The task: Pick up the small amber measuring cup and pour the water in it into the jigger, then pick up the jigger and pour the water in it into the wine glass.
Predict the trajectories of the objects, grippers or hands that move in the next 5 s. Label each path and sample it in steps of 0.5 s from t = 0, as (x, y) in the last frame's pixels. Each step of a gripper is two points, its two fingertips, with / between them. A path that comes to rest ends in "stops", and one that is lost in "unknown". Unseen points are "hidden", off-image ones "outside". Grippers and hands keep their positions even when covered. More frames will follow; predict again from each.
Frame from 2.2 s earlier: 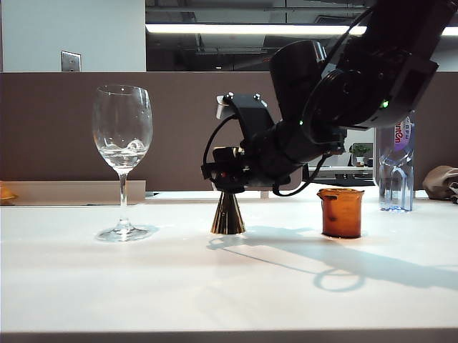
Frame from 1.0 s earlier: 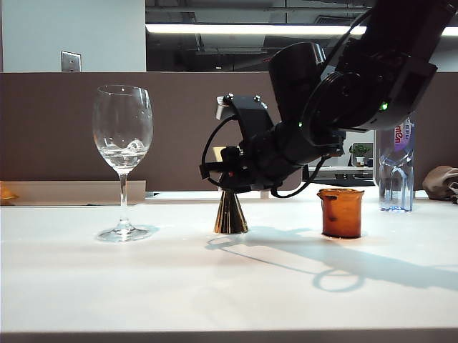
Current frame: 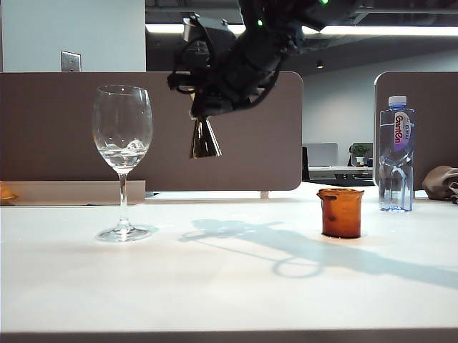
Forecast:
gold metal jigger: (202, 116) (190, 95) (179, 65) (178, 67) (177, 76) (170, 84) (176, 82) (169, 55) (175, 39) (217, 40) (229, 98)
robot's right gripper: (193, 115)/(199, 115) (180, 94)/(187, 93) (168, 62)/(174, 61) (169, 66)/(175, 64) (171, 80)/(175, 76) (164, 89)/(168, 85) (171, 87)/(172, 81) (164, 61)/(164, 55) (163, 36)/(162, 29) (203, 36)/(206, 30) (234, 106)/(240, 105)

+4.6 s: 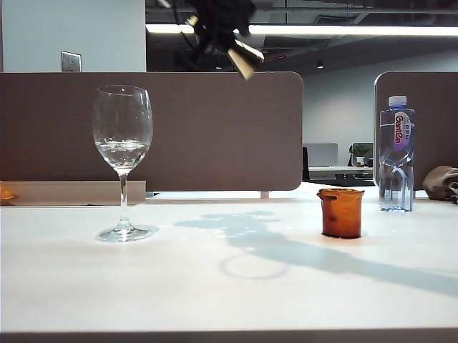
gold metal jigger: (226, 40) (230, 114) (229, 163) (231, 181) (234, 190) stops
robot's right gripper: (219, 47)/(223, 42) (233, 119)/(239, 119) (222, 163)/(229, 163) (226, 184)/(233, 185) (227, 187)/(236, 187) (225, 193)/(239, 193) (214, 185)/(251, 187) (209, 179)/(254, 180) (271, 172)/(313, 171) (378, 129)/(381, 129) (436, 108)/(439, 108)

